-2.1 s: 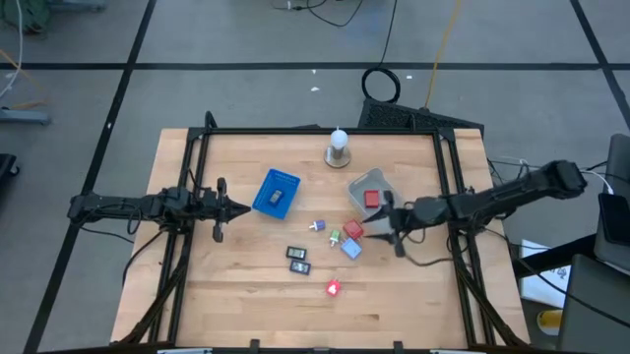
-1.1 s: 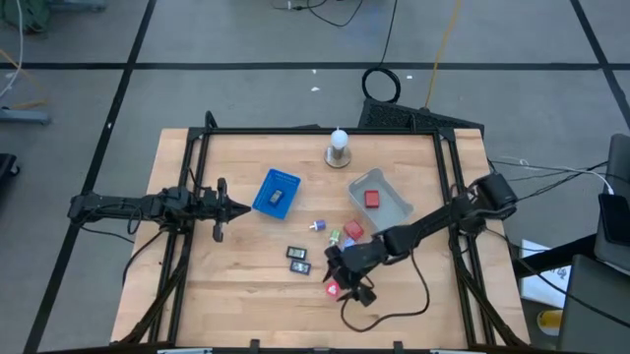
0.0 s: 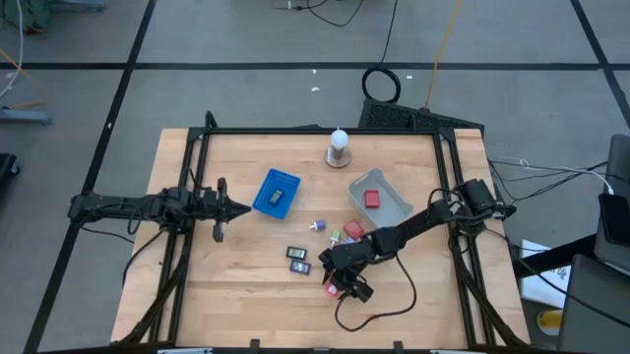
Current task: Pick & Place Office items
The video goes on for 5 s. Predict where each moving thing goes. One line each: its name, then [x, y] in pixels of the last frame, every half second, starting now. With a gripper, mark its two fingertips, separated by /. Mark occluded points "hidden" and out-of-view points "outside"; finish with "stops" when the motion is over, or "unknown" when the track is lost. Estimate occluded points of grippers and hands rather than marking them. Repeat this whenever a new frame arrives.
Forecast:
pink stamp with white heart: [333, 288] [334, 288] [330, 287] [341, 269] [361, 242] [376, 216] [373, 202] [375, 199] [376, 197] [379, 197] [390, 205]
robot's right gripper: [336, 299]/[322, 284] [335, 295]/[326, 286] [330, 294]/[323, 287] [336, 275]/[330, 265] [367, 233]/[364, 222] [380, 220]/[378, 210] [374, 208]/[374, 198] [377, 189]/[381, 181] [373, 193]/[377, 186] [372, 195]/[377, 185] [372, 192]/[376, 179]

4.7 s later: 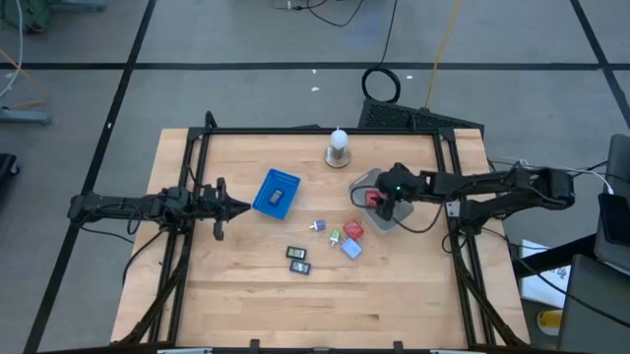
robot's left gripper: [250, 207]/[250, 208] [250, 207]/[250, 209] [250, 202]/[250, 204] [253, 206]/[253, 207] [254, 207]/[254, 208] [253, 203]/[254, 203] [276, 225]/[276, 226] [296, 255]/[295, 261] [295, 244]/[291, 262] stops
robot's right gripper: [370, 196]/[376, 184] [381, 191]/[383, 180] [394, 198]/[394, 198] stops

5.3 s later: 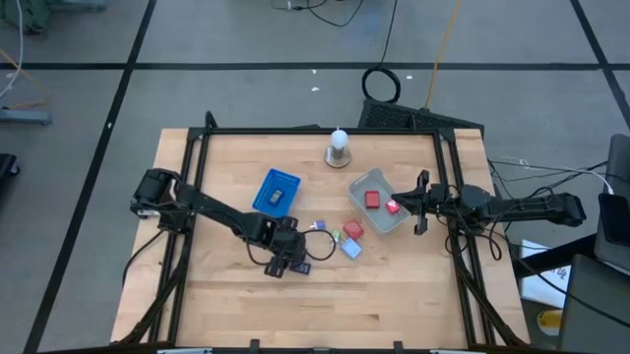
black eraser with green label: [296, 253] [300, 249] [295, 239] [272, 217] [250, 202] [246, 199] [244, 197] [244, 197] [250, 184] [261, 179] [273, 182]
robot's left gripper: [296, 242]/[291, 258] [297, 247]/[294, 255] [299, 237]/[296, 247] [269, 211]/[268, 223] [246, 187]/[248, 197] [240, 188]/[242, 198] [245, 196]/[246, 206] [245, 196]/[246, 206] [242, 178]/[245, 187] [263, 176]/[267, 185] [271, 182]/[276, 189]

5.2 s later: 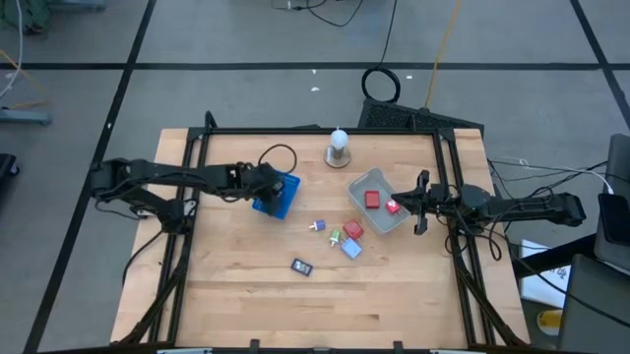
black eraser with green label: [279, 184] hidden hidden hidden [287, 198] stops
robot's left gripper: [273, 186]/[278, 192] [281, 192]/[286, 198] [281, 194]/[286, 200] [280, 194]/[289, 204] [283, 186]/[290, 197] [276, 192]/[277, 196] [254, 186]/[254, 187] [251, 188]/[251, 189] [240, 194]/[240, 194] [246, 199]/[246, 199] [249, 208]/[249, 208]

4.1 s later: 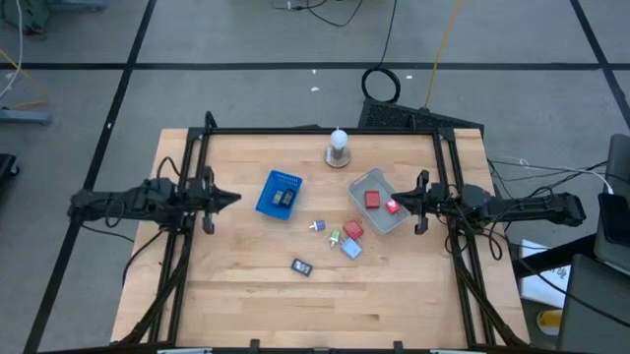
robot's left gripper: [241, 196]/[241, 196] [246, 202]/[246, 202] [249, 208]/[249, 208] [249, 208]/[249, 209] stops
robot's right gripper: [391, 199]/[391, 199] [391, 199]/[391, 199] [391, 199]/[391, 199] [391, 199]/[391, 199] [389, 195]/[389, 195] [367, 207]/[367, 204] [356, 231]/[354, 214] [353, 263]/[343, 243] [352, 258]/[342, 238] [352, 255]/[342, 236] [351, 260]/[340, 241]

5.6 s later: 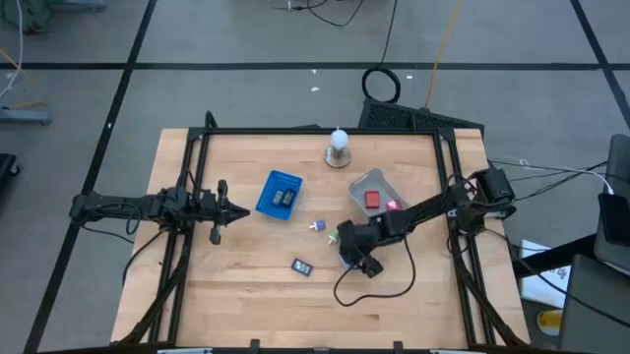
light blue box: [348, 257] [348, 260] [346, 259] [345, 259] [349, 257] [368, 233] [390, 214] [396, 207] [399, 199] [394, 190] [384, 183]
robot's right gripper: [352, 268]/[340, 250] [350, 269]/[339, 249] [348, 268]/[338, 248] [346, 266]/[338, 250] [347, 272]/[338, 255] [370, 251]/[362, 230] [396, 223]/[393, 202] [399, 216]/[398, 196] [396, 214]/[396, 195] [398, 195]/[402, 174] [380, 187]/[386, 168]

